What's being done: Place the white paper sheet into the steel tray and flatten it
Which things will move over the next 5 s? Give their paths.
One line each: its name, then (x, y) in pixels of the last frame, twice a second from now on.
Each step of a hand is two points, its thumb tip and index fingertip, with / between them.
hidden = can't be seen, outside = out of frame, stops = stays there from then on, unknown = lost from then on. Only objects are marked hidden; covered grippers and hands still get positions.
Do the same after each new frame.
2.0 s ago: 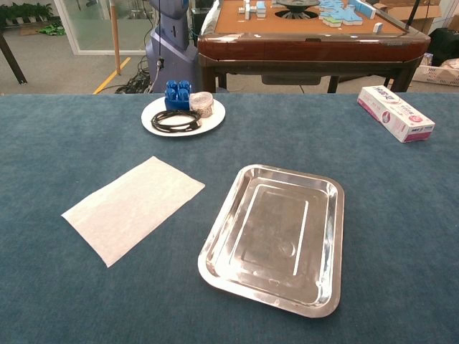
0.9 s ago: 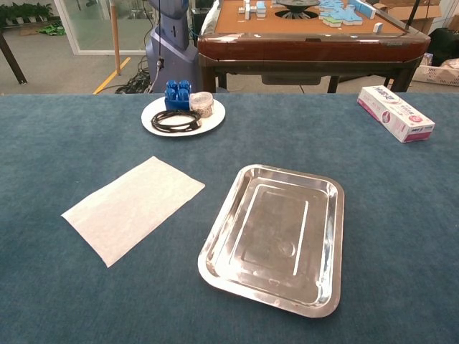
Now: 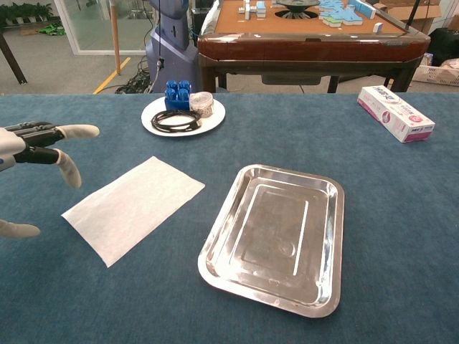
five-fingered robot hand: (38, 231)/(77, 186) (45, 237)/(80, 196) (45, 243)/(74, 206) (53, 239)/(75, 212) (60, 239)/(81, 216) (65, 242)/(88, 218) (69, 245)/(92, 220) (75, 244)/(96, 219) (78, 238)/(98, 209) (74, 243)/(96, 211) (75, 248)/(98, 215)

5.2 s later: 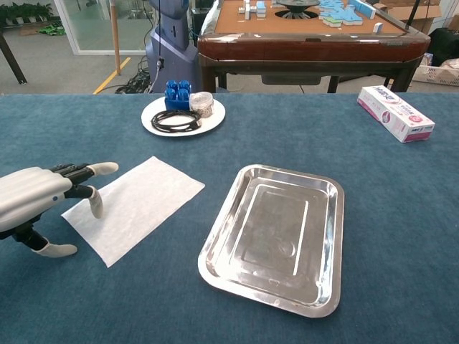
white paper sheet: (131, 208) (131, 208) (131, 208) (131, 208) (133, 205) (135, 201) (133, 199) (128, 198) (131, 192) (158, 181) (199, 171)
five-fingered robot hand: (75, 249)/(98, 216) (81, 249)/(104, 216) (86, 248)/(107, 216) (89, 247)/(105, 217) (93, 239)/(104, 220) (94, 228)/(102, 222) (90, 220)/(98, 219) (83, 205)/(90, 204) (94, 174)/(102, 174) (139, 138)/(147, 140) (199, 103)/(206, 107)

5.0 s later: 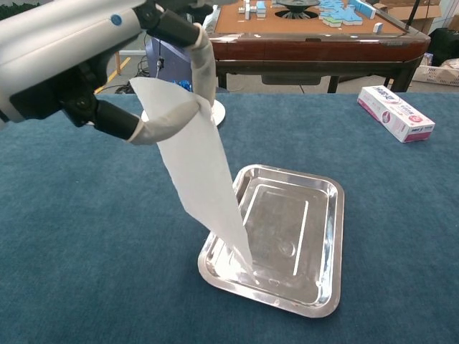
white paper sheet: (199, 171) (239, 198) (240, 219) (217, 213) (220, 231) (237, 249) (249, 253) (246, 236) (239, 221) (235, 215) (243, 218)
five-fingered robot hand: (199, 103)/(206, 107) (240, 132)/(248, 136) (243, 157)/(249, 160) (202, 167)/(209, 170) (199, 193)/(207, 196) (213, 209)/(220, 213) (219, 215)/(226, 219) (211, 208)/(218, 210) (204, 197)/(210, 198) (198, 193)/(205, 194) (206, 203)/(212, 203)

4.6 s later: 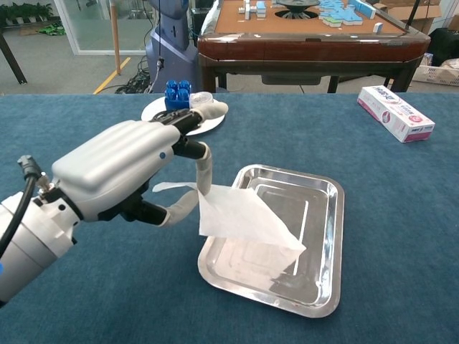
white paper sheet: (234, 214) (245, 219) (255, 219) (255, 230) (255, 230) (255, 230) (255, 230) (255, 230) (254, 230) (256, 232) (259, 239)
five-fingered robot hand: (197, 193)/(204, 193) (208, 205)/(214, 206) (219, 227)/(245, 183) (217, 253)/(255, 170) (186, 226)/(232, 171) (184, 219)/(240, 190) (186, 238)/(240, 215) (188, 250)/(240, 230) (186, 250)/(236, 231) (183, 259)/(232, 240) (189, 269)/(239, 252)

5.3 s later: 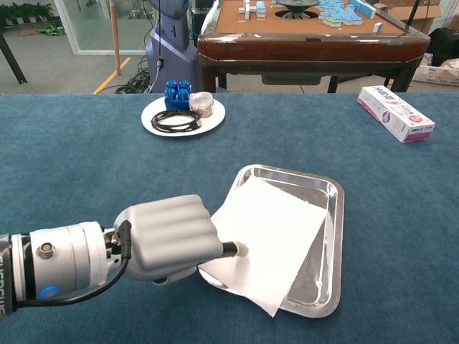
white paper sheet: (260, 242) (260, 242) (260, 242) (261, 242) (267, 240) (273, 243) (277, 242) (277, 234) stops
five-fingered robot hand: (196, 267)/(245, 252) (201, 270)/(251, 256) (197, 255)/(240, 245) (192, 259)/(233, 247) (195, 272)/(239, 258) (202, 271)/(247, 257) (207, 268)/(253, 253) (207, 261)/(254, 244) (211, 267)/(257, 250) (213, 266)/(260, 249) (214, 264)/(261, 246)

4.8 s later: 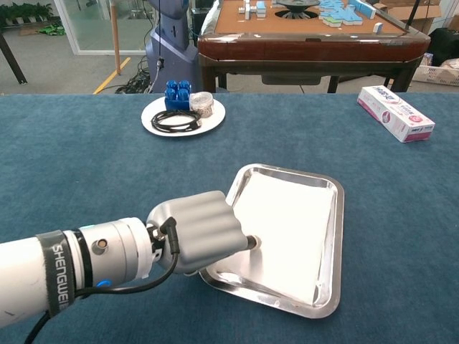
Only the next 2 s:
five-fingered robot hand: (210, 262)/(257, 244) (219, 267)/(266, 249) (210, 234)/(261, 209) (142, 160)/(202, 110) (29, 137)/(85, 78)

